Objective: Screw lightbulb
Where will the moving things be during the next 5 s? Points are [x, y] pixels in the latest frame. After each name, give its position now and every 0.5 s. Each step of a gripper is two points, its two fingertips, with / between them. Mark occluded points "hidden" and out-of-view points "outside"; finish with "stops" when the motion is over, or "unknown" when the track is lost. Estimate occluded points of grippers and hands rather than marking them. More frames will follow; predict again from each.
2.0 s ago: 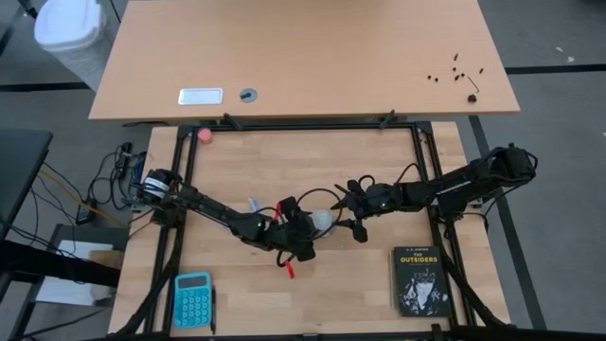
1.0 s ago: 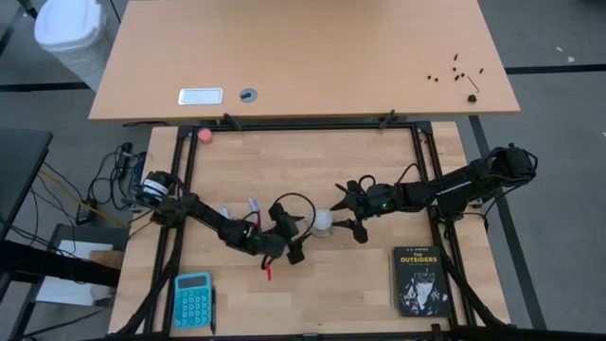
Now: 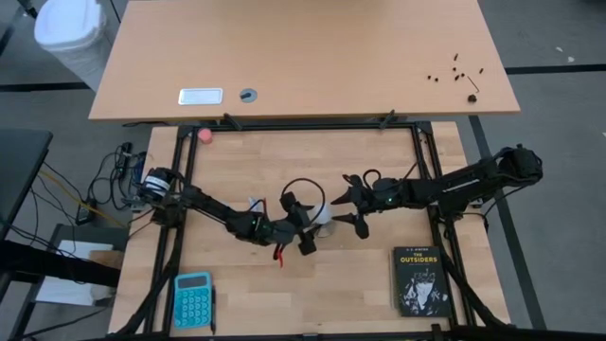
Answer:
robot's left gripper: [317, 206]/[324, 222] [321, 205]/[327, 220] [325, 210]/[329, 225] [328, 209]/[329, 225] [329, 214]/[327, 229] [328, 212]/[325, 227] [328, 209]/[325, 225] [324, 208]/[322, 227] [317, 201]/[316, 221] [313, 202]/[312, 222] [309, 213]/[309, 233]
robot's right gripper: [332, 218]/[332, 204] [333, 214]/[333, 200] [336, 218]/[335, 205] [343, 232]/[339, 219] [353, 239]/[346, 226] [357, 242]/[350, 228] [353, 236]/[347, 222] [353, 236]/[347, 222] [353, 236]/[347, 222] [352, 234]/[346, 220] [351, 224]/[348, 210]

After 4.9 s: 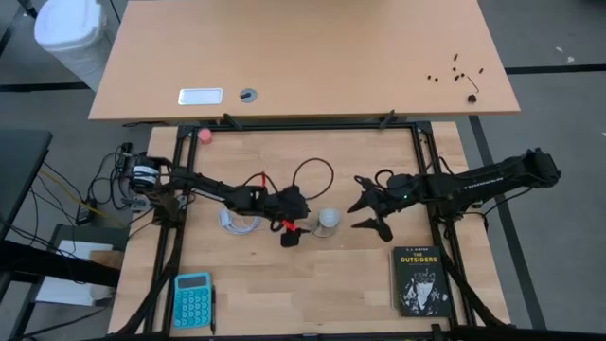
robot's right gripper: [352, 227]/[348, 213] [351, 224]/[348, 210] [351, 224]/[348, 210] [351, 223]/[348, 210] [350, 222]/[348, 209] [350, 222]/[348, 209] [350, 220]/[348, 207] [346, 228]/[344, 215] [341, 227]/[341, 214] stops

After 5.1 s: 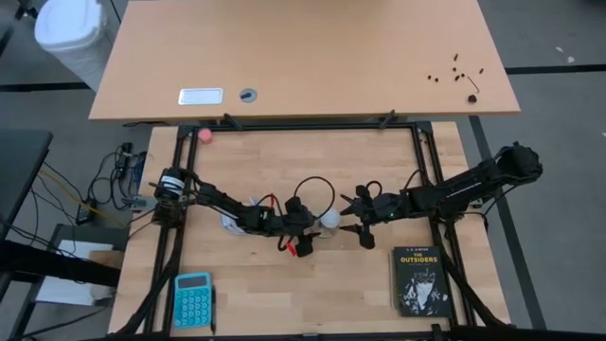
robot's right gripper: [339, 228]/[339, 215] [340, 230]/[339, 217] [334, 228]/[335, 213] [342, 229]/[342, 206] [338, 227]/[335, 203] [332, 227]/[327, 204] [327, 229]/[322, 207] [325, 227]/[321, 208] stops

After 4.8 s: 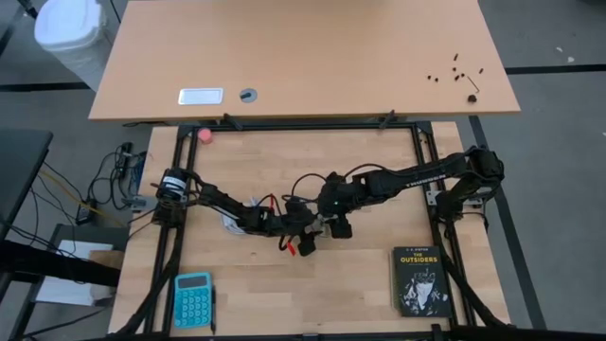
robot's right gripper: [326, 223]/[324, 205] [320, 224]/[319, 206] [319, 226]/[317, 204] [341, 216]/[338, 193] [347, 221]/[343, 199] [334, 223]/[330, 201] [337, 224]/[333, 201] [355, 221]/[353, 200] [350, 219]/[345, 202] [340, 222]/[332, 207] [334, 227]/[325, 211]

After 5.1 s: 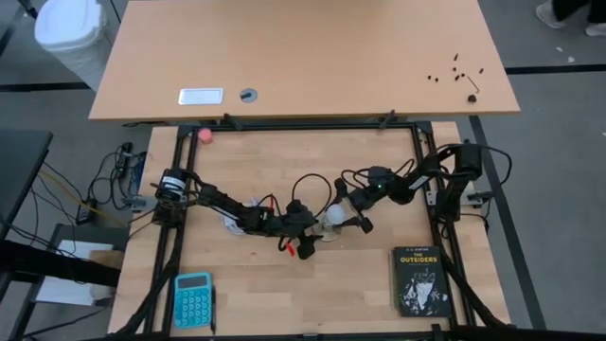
white lightbulb: [334, 216] [334, 216] [333, 215] [332, 215] [324, 216] stops
robot's right gripper: [334, 227]/[325, 211] [330, 229]/[321, 213] [328, 226]/[321, 214] [328, 226]/[322, 215] [323, 229]/[317, 221] [322, 226]/[318, 217] [318, 225]/[317, 216] [318, 225]/[317, 216] [320, 224]/[319, 215] [320, 222]/[320, 213] [318, 219]/[321, 211]

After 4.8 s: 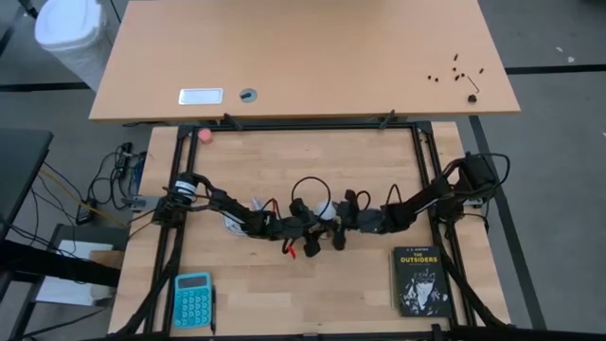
robot's right gripper: [319, 219]/[322, 210] [317, 230]/[319, 216] [332, 234]/[331, 212] [332, 225]/[329, 205] [330, 225]/[328, 208] [323, 224]/[322, 207] [323, 225]/[321, 207] [325, 229]/[322, 208] [333, 228]/[330, 207] [342, 228]/[341, 208] [340, 229]/[340, 210]

